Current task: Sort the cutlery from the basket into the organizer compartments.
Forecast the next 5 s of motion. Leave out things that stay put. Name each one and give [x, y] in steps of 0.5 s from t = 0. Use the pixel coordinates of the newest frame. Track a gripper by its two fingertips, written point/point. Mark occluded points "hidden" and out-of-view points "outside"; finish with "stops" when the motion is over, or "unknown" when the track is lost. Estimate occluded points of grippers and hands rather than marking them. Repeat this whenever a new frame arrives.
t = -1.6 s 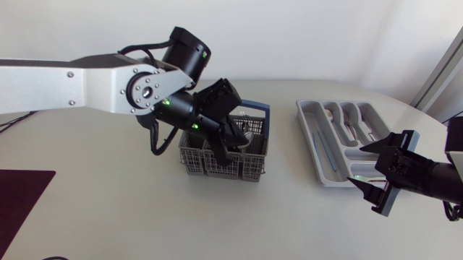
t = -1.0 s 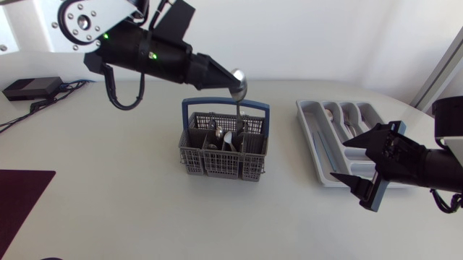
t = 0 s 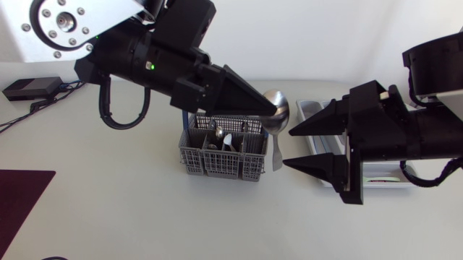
large metal spoon: [276, 129] [276, 138] [277, 147] [306, 124] [334, 102] [344, 100] [339, 116] [338, 122] stops
robot's left gripper: [275, 120]/[275, 120] [275, 137]/[275, 137] [277, 141]/[277, 141] [247, 42]/[258, 43] [202, 80]/[220, 90] [202, 105]/[219, 120] [201, 111]/[217, 126] [197, 108]/[214, 124] [201, 114]/[217, 133] [214, 132]/[226, 149] [223, 122]/[238, 135]
robot's right gripper: [281, 165]/[288, 134] [269, 169]/[271, 154] [270, 165]/[270, 163] [279, 174]/[279, 174] [333, 117]/[333, 117] [344, 105]/[344, 105] [338, 118]/[338, 118] [334, 123]/[336, 122] [330, 120]/[342, 118] [338, 119]/[352, 116] [343, 131]/[358, 128]

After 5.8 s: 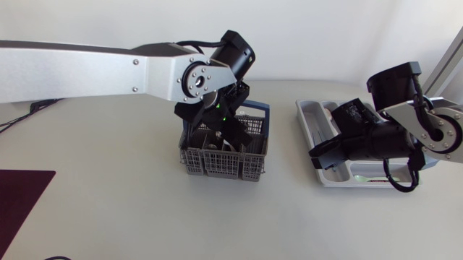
white plastic spoon: [230, 144] hidden hidden hidden hidden hidden [241, 130] [257, 148] [261, 151] [261, 151] [263, 155]
robot's left gripper: [220, 128]/[231, 138] [221, 135]/[230, 144] [223, 139]/[229, 145] [225, 144]/[228, 147] [228, 145]/[229, 145] [226, 112]/[226, 112] [226, 124]/[226, 124] [245, 143]/[245, 143] [249, 147]/[250, 147] [249, 148]/[249, 148] [247, 141]/[257, 146]
robot's right gripper: [309, 156]/[323, 149] [305, 159]/[319, 151] [305, 160]/[319, 153] [304, 164]/[318, 156] [302, 164]/[316, 156] [294, 162]/[308, 149] [285, 169]/[300, 148] [265, 170]/[280, 147] [251, 163]/[261, 147] [256, 154]/[259, 149] [256, 153]/[258, 151]

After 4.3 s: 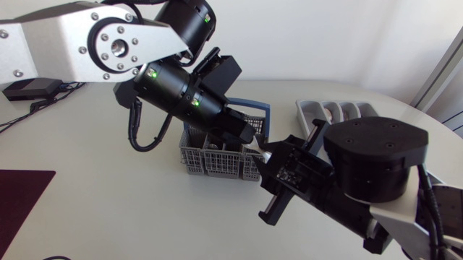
white plastic spoon: [261, 151] [261, 152] [269, 161] [319, 166] [349, 170] [372, 175] [377, 176] stops
robot's left gripper: [249, 147]/[250, 147] [248, 148]/[250, 149] [231, 88]/[248, 91] [199, 99]/[213, 110] [196, 113]/[208, 127] [197, 122]/[205, 140] [208, 134]/[211, 156] [212, 143]/[213, 164] [214, 133]/[214, 151] [216, 132]/[222, 144] [210, 136]/[221, 143]
robot's right gripper: [253, 157]/[259, 147] [257, 152]/[259, 150] [257, 165]/[258, 163] [312, 166]/[312, 165] [354, 171]/[354, 169] [370, 177]/[369, 175] [370, 178]/[369, 177] [375, 180]/[373, 162] [370, 183]/[372, 158] [359, 187]/[366, 160] [345, 186]/[358, 158]

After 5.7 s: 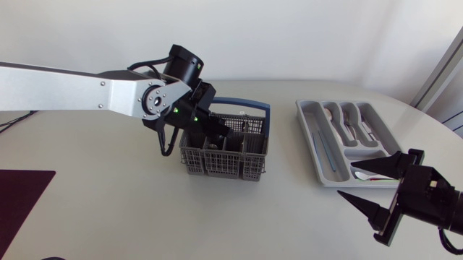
small metal spoon: [214, 149] [214, 149] [214, 149] hidden hidden [231, 122] [261, 176] [273, 208] [276, 213] [276, 220] [298, 211]
robot's left gripper: [213, 132]/[223, 137] [218, 133]/[224, 135] [225, 136]/[226, 137] [224, 138]/[224, 138] [215, 105]/[215, 105] [229, 119]/[229, 119] [257, 195]/[257, 195] [268, 221]/[268, 221] [271, 227]/[271, 227] [271, 228]/[271, 229] [245, 92]/[263, 102]
robot's right gripper: [335, 193]/[350, 165] [335, 193]/[350, 164] [334, 194]/[348, 165] [329, 202]/[342, 171] [325, 211]/[338, 178] [322, 198]/[335, 162] [300, 221]/[305, 180] [280, 229]/[280, 200] [270, 224]/[270, 208] [270, 222]/[270, 221] [285, 212]/[285, 212]

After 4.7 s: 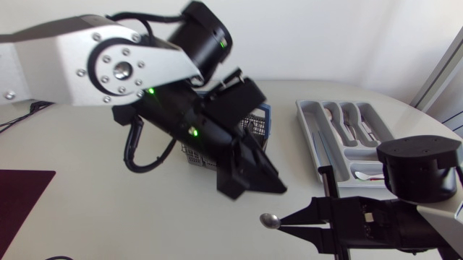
small metal spoon: [276, 223] [313, 203] [350, 182] [379, 167] [374, 173] stops
robot's left gripper: [273, 196]/[279, 210] [228, 94]/[246, 105] [202, 116]/[217, 130] [193, 118]/[207, 132] [185, 120]/[199, 133] [176, 122]/[189, 135] [159, 132]/[171, 142] [175, 134]/[186, 144] [180, 147]/[191, 158] [174, 134]/[186, 146] [176, 142]/[187, 154]
robot's right gripper: [272, 227]/[272, 226] [308, 190]/[308, 190] [359, 167]/[359, 167] [374, 169]/[374, 169] [374, 177]/[376, 172] [368, 180]/[379, 155] [295, 187]/[306, 157] [264, 159]/[279, 140] [269, 147]/[284, 131] [285, 136]/[303, 118] [243, 136]/[263, 118]

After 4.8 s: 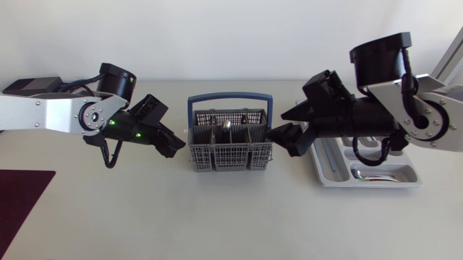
shiny metal spoon: [226, 131] [226, 131] [226, 131] [226, 131] [226, 131] [226, 131] hidden hidden hidden hidden [230, 113]
gray cutlery basket with blue handle: [230, 135] [230, 135] [230, 135] [230, 135] [230, 135] [230, 135] [230, 136] [232, 136] [237, 136] stops
robot's left gripper: [173, 138]/[185, 150] [176, 146]/[187, 158] [177, 146]/[189, 159] [178, 143]/[189, 157] [175, 142]/[187, 155] [175, 141]/[187, 154] [175, 141]/[187, 154] [175, 141]/[186, 154] [174, 142]/[185, 155] stops
robot's right gripper: [266, 135]/[285, 117] [224, 142]/[245, 126] [218, 128]/[240, 115] [220, 136]/[241, 121] [217, 134]/[238, 120] [214, 132]/[228, 122] [216, 135]/[224, 129] [217, 137]/[221, 134] [216, 139]/[217, 138] [211, 123]/[212, 122] [222, 91]/[223, 90]

